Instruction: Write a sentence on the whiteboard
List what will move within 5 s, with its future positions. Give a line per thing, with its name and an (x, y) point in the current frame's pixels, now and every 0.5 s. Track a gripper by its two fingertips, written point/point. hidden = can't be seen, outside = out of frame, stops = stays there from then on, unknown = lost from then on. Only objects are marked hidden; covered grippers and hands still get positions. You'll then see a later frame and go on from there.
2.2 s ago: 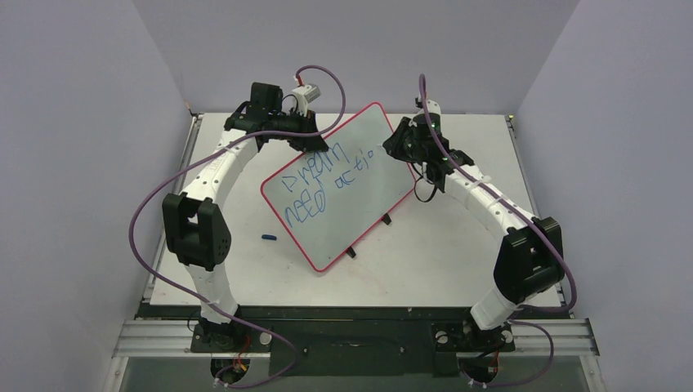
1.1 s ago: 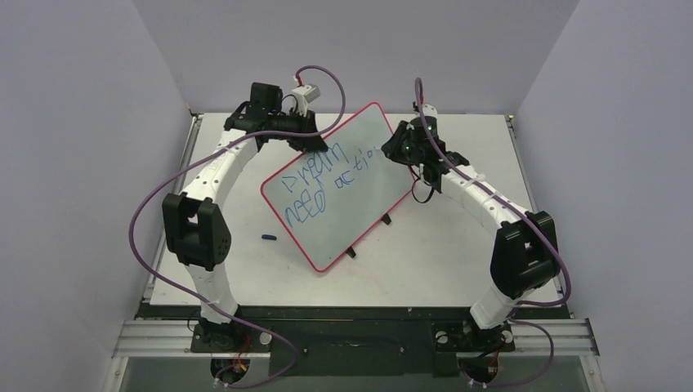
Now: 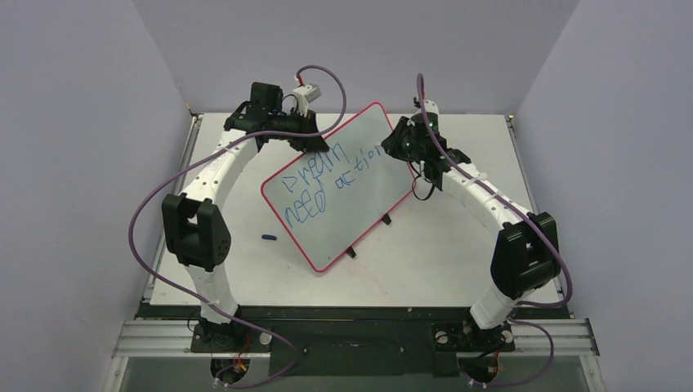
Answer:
red-framed whiteboard: (341, 186) (341, 186) (341, 186) (341, 186) (341, 186) (339, 189) (334, 192) (331, 195) (331, 199) stops
marker pen: (389, 146) (390, 144) (393, 143) (395, 148) (398, 152) (408, 149) (410, 154) (412, 158) stops
robot's left gripper: (327, 148)/(329, 149) (327, 147)/(329, 149) (327, 147)/(328, 149) (326, 148)/(328, 149) (326, 148)/(328, 149) (323, 150)/(325, 151) (317, 154)/(319, 155) (310, 156)/(315, 160) (307, 161)/(314, 166) stops
robot's right gripper: (383, 144)/(386, 145) (383, 143)/(386, 144) (386, 141)/(389, 142) (388, 150)/(391, 151) (391, 153)/(395, 154) (402, 146)/(406, 147) (405, 154)/(409, 155) stops

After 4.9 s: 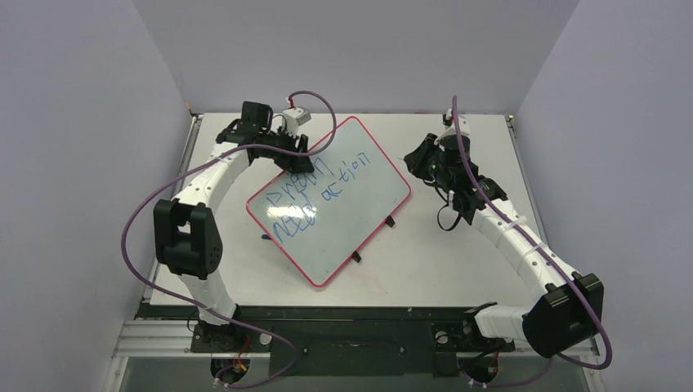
marker pen: (412, 159) (412, 159) (410, 159) (406, 165) (399, 176) (396, 182) (393, 189) (365, 209) (349, 224) stops
robot's left gripper: (305, 163)/(314, 169) (298, 158)/(308, 164) (287, 159)/(299, 164) (259, 168)/(276, 169) (249, 178)/(268, 174) (259, 186)/(274, 182) (273, 190)/(280, 187) (276, 188)/(281, 186) (276, 185)/(283, 184) (277, 175)/(285, 174) (288, 184)/(289, 183)
robot's right gripper: (406, 158)/(409, 159) (406, 157)/(410, 158) (406, 157)/(410, 158) (402, 163)/(405, 164) (394, 175)/(398, 175) (390, 181)/(393, 180) (389, 187)/(392, 186) (362, 205)/(365, 204) (342, 224)/(345, 222) stops

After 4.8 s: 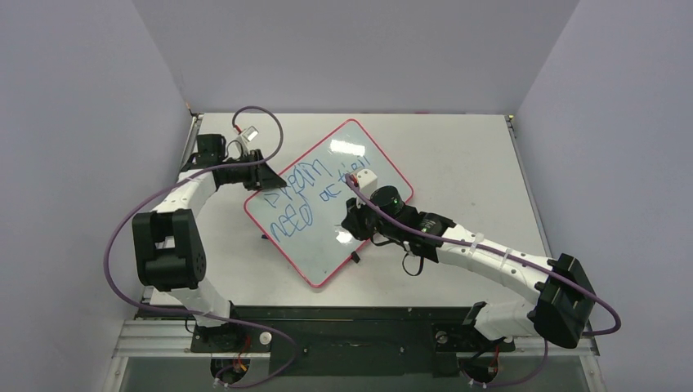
marker pen: (348, 225) (341, 228) (337, 230) (334, 230) (336, 236) (337, 239) (333, 233) (335, 227) (341, 231) (349, 226) (351, 221)
robot's right gripper: (343, 224)/(346, 222) (337, 223)/(340, 220) (331, 233)/(334, 230) (329, 231)/(333, 228) (334, 238)/(337, 236) (336, 241)/(340, 238) (332, 236)/(335, 233) (335, 226)/(338, 224) (343, 234)/(346, 232) (347, 228)/(350, 226) (345, 220)/(348, 218)

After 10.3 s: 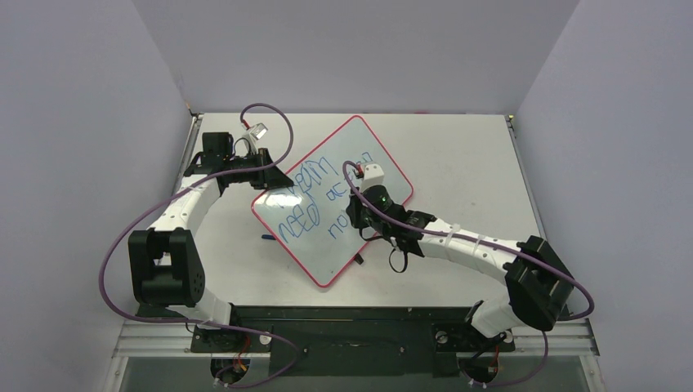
marker pen: (356, 211) (359, 213) (362, 215) (364, 214) (362, 204) (365, 206) (370, 210) (369, 200) (371, 195) (380, 194) (383, 197)
robot's right gripper: (348, 209)/(352, 208) (351, 212)/(354, 211) (357, 217)/(361, 216) (359, 213)/(362, 213) (355, 200)/(359, 200) (359, 206)/(363, 205) (365, 209)/(369, 209) (363, 198)/(366, 198) (361, 195)/(365, 195) (374, 189)/(378, 188) (378, 196)/(381, 195)

